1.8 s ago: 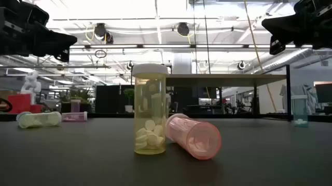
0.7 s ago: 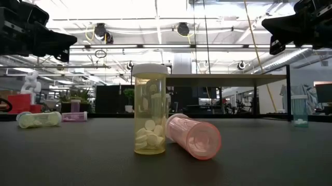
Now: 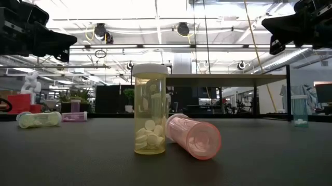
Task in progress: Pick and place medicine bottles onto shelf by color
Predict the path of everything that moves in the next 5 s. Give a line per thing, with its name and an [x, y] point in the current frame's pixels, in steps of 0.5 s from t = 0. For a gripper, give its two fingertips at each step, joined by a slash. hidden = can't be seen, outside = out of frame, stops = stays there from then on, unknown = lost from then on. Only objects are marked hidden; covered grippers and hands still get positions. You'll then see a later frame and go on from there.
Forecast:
small pink pill bottle: [75, 109] [75, 109] [75, 109] [75, 109] [75, 109] [75, 109] [75, 109] [75, 109] [81, 102] [100, 79] [132, 64]
left gripper: [77, 40]/[77, 38] outside outside outside [91, 31]/[92, 29] [79, 67]/[84, 65] [75, 94]/[85, 93] [72, 101]/[83, 101] [76, 95]/[86, 95] [95, 70]/[103, 70] [127, 58]/[134, 57]
right gripper: [262, 24]/[262, 22] [256, 36]/[256, 34] [250, 47]/[250, 46] [246, 50]/[246, 48] [241, 45]/[241, 43] [229, 35]/[227, 28] [220, 20]/[217, 13] [220, 22]/[217, 16] [220, 22]/[217, 15] [220, 21]/[217, 14] [222, 28]/[218, 20]

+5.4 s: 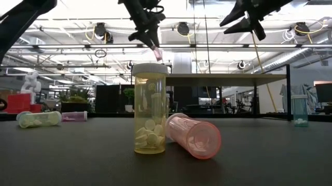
small pink pill bottle: [157, 53] [171, 43] [176, 32] [177, 28] [178, 24] hidden hidden hidden hidden [186, 6] [190, 9]
left gripper: [153, 49]/[159, 47] [165, 38]/[171, 35] [171, 27]/[176, 24] [172, 23]/[177, 19] [172, 19]/[177, 14] outside outside outside outside [187, 12]/[192, 6] [188, 12]/[193, 6]
right gripper: [224, 33]/[219, 25] [186, 23]/[183, 17] [179, 32]/[175, 25] [179, 32]/[175, 25] [181, 28]/[176, 23] [189, 13]/[186, 10] [196, 0]/[193, 0] [194, 2]/[191, 0] [192, 8]/[191, 0] [200, 5]/[196, 0] [197, 6]/[191, 0]

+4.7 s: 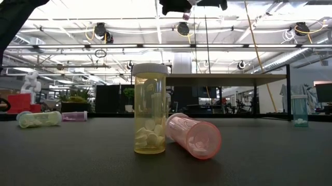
small pink pill bottle: [189, 9] [191, 9] [193, 9] [196, 8] [198, 8] [198, 7] [197, 10] [191, 24] [184, 38] [181, 61] [181, 72]
left gripper: [187, 12]/[192, 6] [189, 11]/[194, 6] [191, 11]/[197, 5] [194, 10]/[200, 5] [195, 10]/[201, 4] [196, 9]/[202, 4] [192, 10]/[198, 5] [169, 16]/[176, 11] [146, 22]/[154, 17] [137, 30]/[144, 26] [136, 47]/[143, 44]
right gripper: [197, 5]/[192, 0] [197, 7]/[191, 0] [199, 4]/[193, 0] [201, 2]/[196, 0] [202, 1]/[197, 0] [202, 1]/[197, 0] [201, 5]/[196, 3] [194, 20]/[189, 18] [186, 35]/[181, 32] [183, 57]/[178, 55] [181, 68]/[176, 67]

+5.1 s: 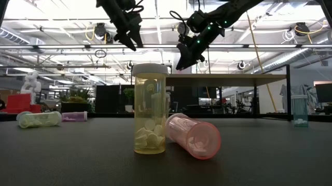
light green pill bottle: [40, 120] [40, 120] [40, 120] [40, 120] [40, 120] [40, 120] [39, 120] [37, 120] [34, 120] [32, 120] [28, 120]
light blue pill bottle: [32, 118] [32, 118] [32, 118] [32, 118] [32, 118] [32, 118] [29, 119] [24, 119] [22, 119] [19, 119] [17, 119]
left gripper: [136, 51]/[143, 48] [136, 50]/[143, 47] [135, 44]/[143, 39] [139, 34]/[147, 27] [140, 29]/[150, 22] [94, 47]/[108, 42] [69, 77]/[82, 74] [56, 115]/[67, 113] [48, 114]/[62, 111] [40, 113]/[57, 110] [36, 113]/[56, 110]
right gripper: [181, 70]/[176, 69] [182, 70]/[176, 69] [186, 62]/[178, 60] [199, 35]/[193, 31] [218, 27]/[213, 19] [203, 22]/[198, 8] [193, 17]/[189, 3] [186, 11]/[184, 0] [188, 16]/[184, 3] [190, 22]/[184, 7] [191, 22]/[185, 7]

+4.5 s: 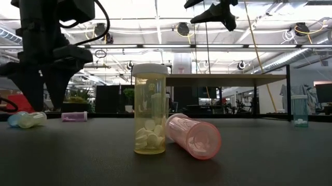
light green pill bottle: [32, 120] [28, 120] [24, 120] [20, 120] [18, 120] [19, 120] [20, 120] [28, 120] [88, 62] [133, 5] hidden
light blue pill bottle: [19, 119] [17, 119] [15, 119] [13, 119] [12, 120] [11, 120] [10, 120] [12, 120] [14, 120] stops
left gripper: [40, 113]/[57, 110] [36, 113]/[56, 110] [33, 113]/[55, 110] [26, 113]/[49, 110] [13, 111]/[36, 108] [2, 118]/[25, 116] [0, 126]/[22, 127] [5, 127]/[22, 128] [76, 71]/[86, 66] [129, 18]/[134, 7] outside

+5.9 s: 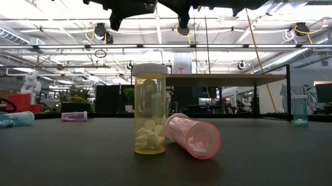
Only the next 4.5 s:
light green pill bottle: [150, 4] [150, 4] [150, 4] [151, 2] [152, 2] [153, 3] [175, 9] [194, 43] [200, 63] [202, 73]
left gripper: [154, 12]/[156, 2] [154, 12]/[156, 2] [154, 12]/[156, 2] [155, 10]/[156, 0] [155, 9]/[157, 0] [155, 14]/[158, 1] [146, 23]/[152, 2] [139, 28]/[147, 10] [137, 33]/[144, 17] [135, 36]/[143, 21]
right gripper: [155, 0]/[153, 0] [154, 0]/[153, 0] [154, 0]/[153, 0] [154, 0]/[153, 0] [154, 0]/[153, 0] [154, 0]/[153, 0] [175, 5]/[175, 1] [191, 38]/[194, 35] [197, 57]/[202, 56] [198, 67]/[203, 65]

